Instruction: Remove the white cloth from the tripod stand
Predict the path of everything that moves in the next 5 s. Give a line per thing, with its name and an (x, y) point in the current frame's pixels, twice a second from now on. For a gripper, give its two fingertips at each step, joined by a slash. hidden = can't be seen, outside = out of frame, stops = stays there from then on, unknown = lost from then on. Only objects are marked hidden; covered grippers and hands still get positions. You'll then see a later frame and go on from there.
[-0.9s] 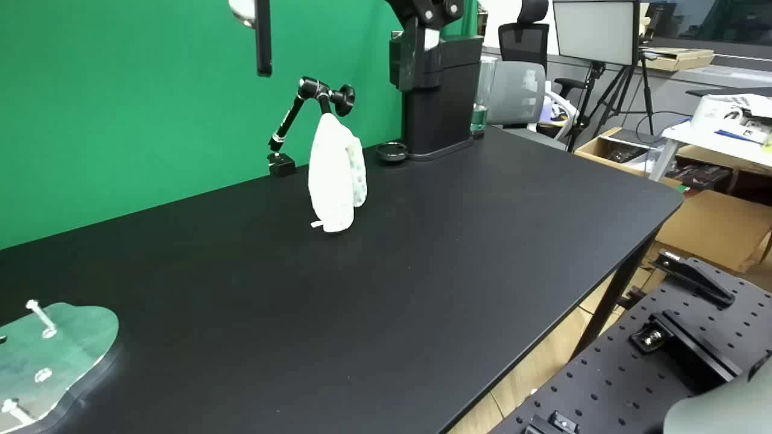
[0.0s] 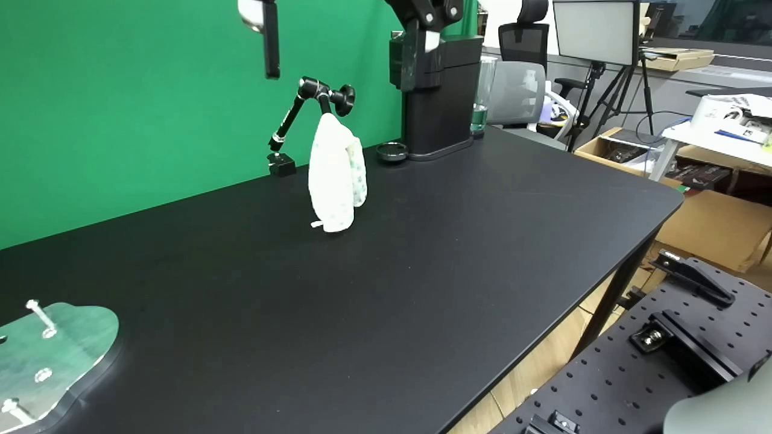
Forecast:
white cloth: (337, 172) (337, 172) (337, 172) (337, 172) (337, 172) (336, 173) (336, 174) (341, 183) (353, 215) (362, 243) (364, 257)
black two-finger gripper: (273, 77)/(410, 89) (343, 100)/(433, 96) (360, 118)/(425, 109) (347, 127)/(401, 118) (324, 136)/(376, 127) (333, 146)/(361, 141) (344, 146)/(350, 146) (340, 147)/(345, 147) (345, 160)/(352, 160) (351, 168)/(360, 168) (351, 162)/(374, 162)

